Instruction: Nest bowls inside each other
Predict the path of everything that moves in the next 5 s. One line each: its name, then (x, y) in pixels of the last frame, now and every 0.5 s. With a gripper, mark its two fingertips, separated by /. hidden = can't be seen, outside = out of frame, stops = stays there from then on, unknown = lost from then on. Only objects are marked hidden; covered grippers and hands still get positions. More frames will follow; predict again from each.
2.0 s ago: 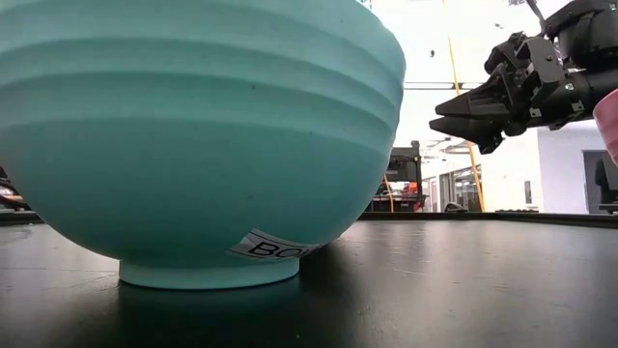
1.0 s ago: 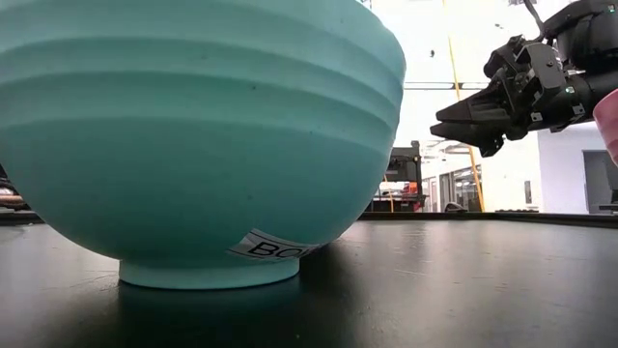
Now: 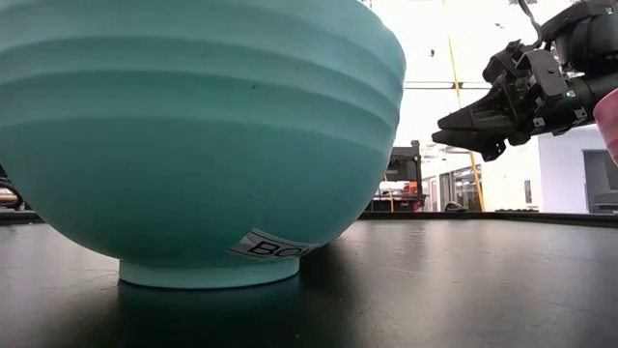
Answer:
right gripper: (437, 123)/(432, 136) (437, 123)/(432, 136) (438, 122)/(432, 136) (439, 122)/(433, 136) (439, 122)/(434, 135) (438, 118)/(433, 133) (436, 108)/(431, 124) stops

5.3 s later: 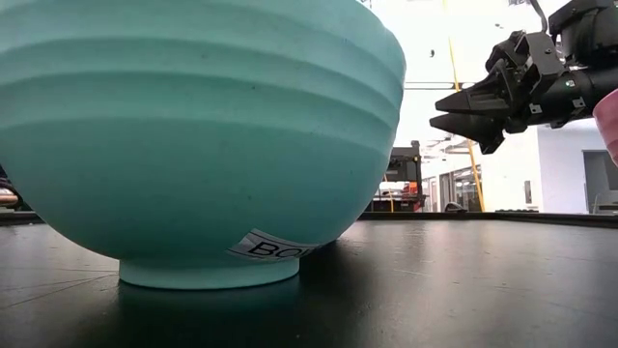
right gripper: (435, 105)/(429, 122) (435, 103)/(429, 120) (435, 103)/(429, 120) (424, 108)/(419, 121) (447, 64)/(441, 81) (509, 63)/(489, 41) (577, 75)/(541, 4) (612, 97)/(616, 82) (616, 116)/(616, 107) (613, 112)/(616, 109) (615, 116)/(616, 116)

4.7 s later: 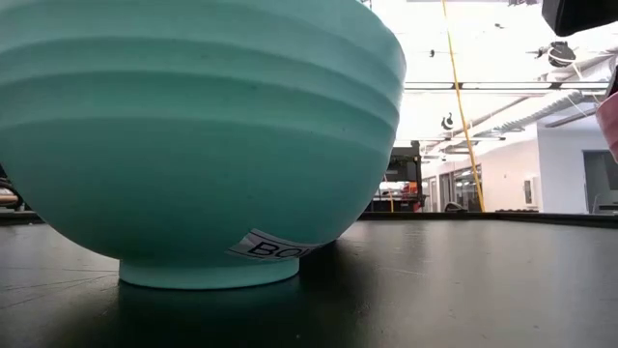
pink ribbed bowl: (615, 128) (615, 128) (615, 128) (589, 91) (563, 55) (494, 9) (424, 1) (378, 0) (350, 3) (332, 10) (323, 24)
right gripper: (610, 108)/(616, 108) (616, 121)/(616, 121) (616, 130)/(616, 130) (588, 94)/(589, 99) (558, 58)/(560, 68) (477, 17)/(479, 30) outside outside (363, 0)/(373, 1) (342, 0)/(352, 5) (330, 15)/(340, 20)

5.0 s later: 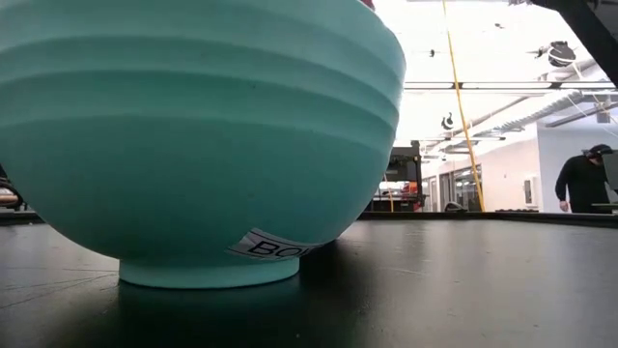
right gripper: (330, 15)/(340, 20) (323, 34)/(332, 40) (318, 45)/(328, 51) (313, 57)/(324, 62) (310, 63)/(322, 68) (317, 51)/(328, 56) (320, 46)/(332, 51) (319, 52)/(331, 57) (319, 58)/(330, 63) (319, 61)/(330, 66) (319, 65)/(330, 70)

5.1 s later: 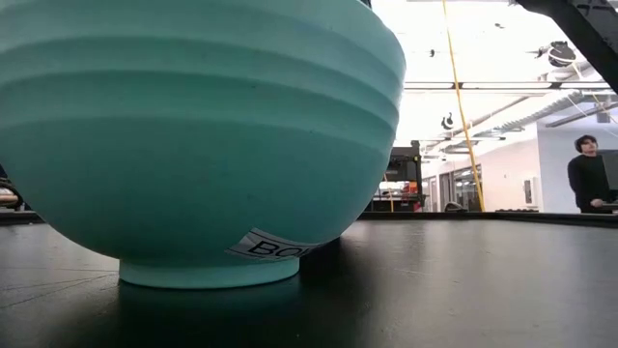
right gripper: (319, 66)/(330, 71) (316, 66)/(334, 71) (315, 57)/(339, 64) (332, 44)/(351, 51) (366, 45)/(372, 53) (402, 59)/(397, 68) (455, 102)/(450, 113) (478, 93)/(470, 104) (473, 97)/(465, 107) (475, 100)/(466, 109) (476, 108)/(469, 117)

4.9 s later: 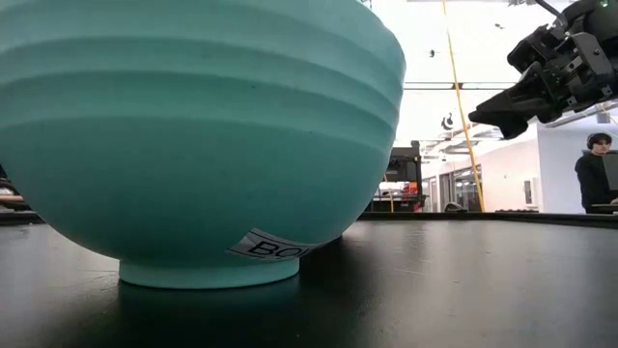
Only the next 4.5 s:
teal ribbed bowl: (196, 130) (196, 130) (196, 130) (195, 128) (187, 118) (192, 135) (192, 135) (173, 121) (154, 106) (135, 92)
right gripper: (476, 107)/(468, 117) (477, 109)/(469, 119) (477, 113)/(470, 123) (479, 126)/(471, 135) stops

